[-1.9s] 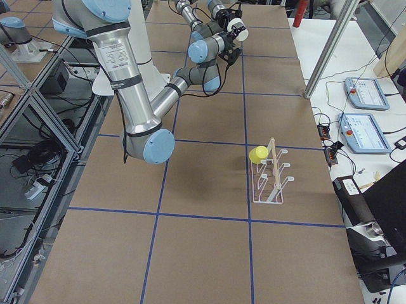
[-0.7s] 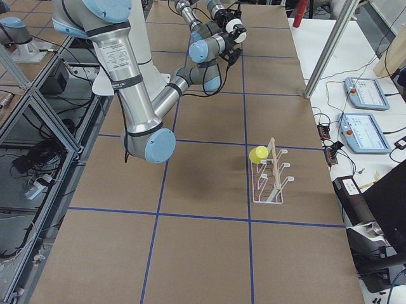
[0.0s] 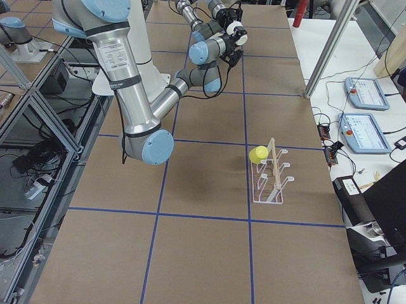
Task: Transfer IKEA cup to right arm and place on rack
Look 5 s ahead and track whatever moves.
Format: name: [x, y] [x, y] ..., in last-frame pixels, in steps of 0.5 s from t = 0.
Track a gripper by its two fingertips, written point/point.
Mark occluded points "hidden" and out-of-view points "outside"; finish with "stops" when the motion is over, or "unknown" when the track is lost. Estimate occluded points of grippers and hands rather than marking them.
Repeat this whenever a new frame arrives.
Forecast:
white cup: [237, 33] [246, 65] [256, 98] [262, 124] [264, 138] [266, 153] [267, 162] [266, 163] [266, 162] stops
robot's right gripper: [246, 32]/[240, 43] [247, 61]/[244, 74] [258, 92]/[258, 105] [270, 121]/[270, 135] [274, 141]/[275, 154] [274, 151]/[274, 163] [273, 152]/[273, 164] [272, 154]/[272, 167] [271, 153]/[271, 166] [272, 151]/[272, 164] [272, 150]/[272, 162]

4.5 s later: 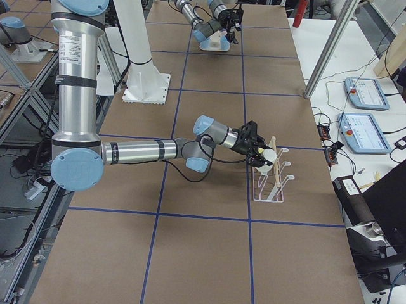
robot's left gripper: [237, 43]/[240, 31] [237, 43]/[240, 31] [238, 42]/[240, 30] [238, 42]/[241, 30] [238, 43]/[240, 31] [238, 43]/[240, 31] [236, 41]/[237, 30] [236, 33]/[234, 30] [235, 20]/[231, 23] [224, 18]/[220, 22] [216, 19]/[213, 23]
robot's right gripper: [272, 151]/[272, 164] [272, 149]/[272, 162] [271, 149]/[271, 162] [270, 151]/[270, 164] [269, 153]/[270, 166] [271, 150]/[271, 164] [266, 143]/[267, 160] [256, 130]/[259, 147] [246, 119]/[250, 136] [237, 107]/[241, 123] [233, 102]/[237, 119]

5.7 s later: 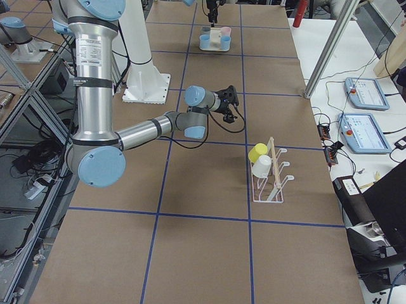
grey cup: [206, 32] [206, 32] [206, 32] [206, 32] [206, 32] [206, 32] [216, 25] [230, 15] [236, 24] [242, 33] [245, 38]
robot's left gripper: [216, 24]/[213, 27] [213, 24]/[210, 28] [211, 26]/[207, 30] [209, 27]/[206, 30] [208, 29]/[206, 31] [208, 29]/[207, 30] [214, 21]/[213, 21] [230, 12]/[230, 12] [244, 15]/[244, 15] [242, 34]/[243, 34] [244, 43]/[244, 43]
robot's right gripper: [232, 101]/[236, 117] [232, 101]/[236, 117] [232, 102]/[236, 118] [233, 100]/[237, 116] [234, 98]/[238, 115] [234, 98]/[238, 115] [234, 98]/[238, 115] [234, 97]/[237, 113] [236, 89]/[238, 106] [238, 73]/[237, 91] [238, 54]/[235, 72]

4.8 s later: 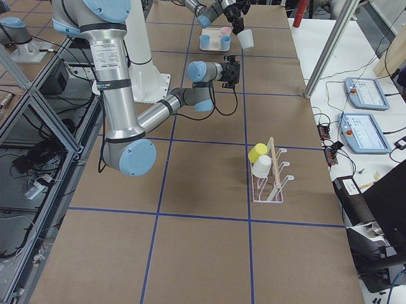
grey cup: [246, 39] [245, 37] [245, 35] [244, 33] [241, 33] [240, 32] [238, 33] [235, 33] [232, 34] [230, 35] [231, 39]
robot's left gripper: [243, 41]/[244, 40] [244, 43]/[244, 43] [242, 40]/[243, 40] [241, 37]/[241, 37] [237, 38]/[238, 38] [236, 37]/[236, 37] [234, 37]/[235, 37] [231, 38]/[231, 38] [228, 39]/[228, 38] stops
robot's right gripper: [238, 62]/[237, 81] [236, 41]/[233, 59] [238, 31]/[233, 48] [239, 30]/[233, 46] [240, 30]/[233, 46] [240, 30]/[232, 46] [240, 30]/[232, 45] stops

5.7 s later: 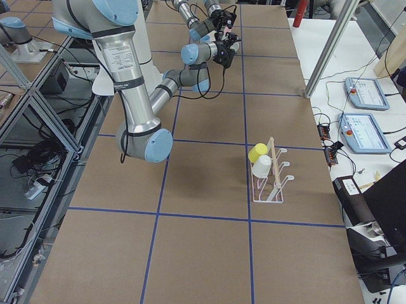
grey cup: [232, 44] [242, 73] [251, 101] [258, 121] [263, 137] [269, 153] [268, 162] [266, 167] [263, 171] [260, 175] [259, 178]
robot's left gripper: [224, 43]/[230, 29] [226, 44]/[231, 30] [226, 44]/[231, 30] [228, 46]/[232, 33] [230, 47]/[233, 35] [231, 51]/[234, 41] stops
robot's right gripper: [240, 41]/[237, 53] [252, 62]/[251, 75] [259, 94]/[260, 107] [269, 113]/[270, 126] [279, 130]/[279, 143] [280, 144]/[279, 157] [277, 156]/[276, 169] [274, 159]/[274, 172] [274, 164]/[273, 176] [274, 167]/[273, 179] [276, 161]/[275, 180]

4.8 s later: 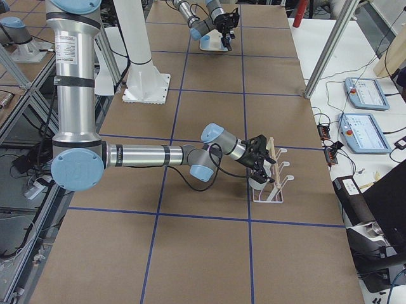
pink cup: hidden [226, 32] [226, 32] [226, 32] [226, 32] [226, 32] [226, 32] [226, 32] [226, 32] [229, 29] [233, 22]
robot's left gripper: [231, 50]/[234, 39] [237, 46]/[236, 38] [246, 32]/[243, 32] [248, 17]/[242, 23] [245, 14]/[239, 21] [236, 18]/[232, 23] [232, 19]/[229, 24] [229, 24]/[226, 29] [226, 29]/[223, 33] [227, 32]/[226, 32] [236, 18]/[236, 18]
robot's right gripper: [275, 165]/[274, 181] [275, 152]/[275, 171] [271, 131]/[270, 151] [263, 115]/[262, 134] [256, 107]/[255, 126] [253, 105]/[252, 123] [253, 104]/[252, 123] stops

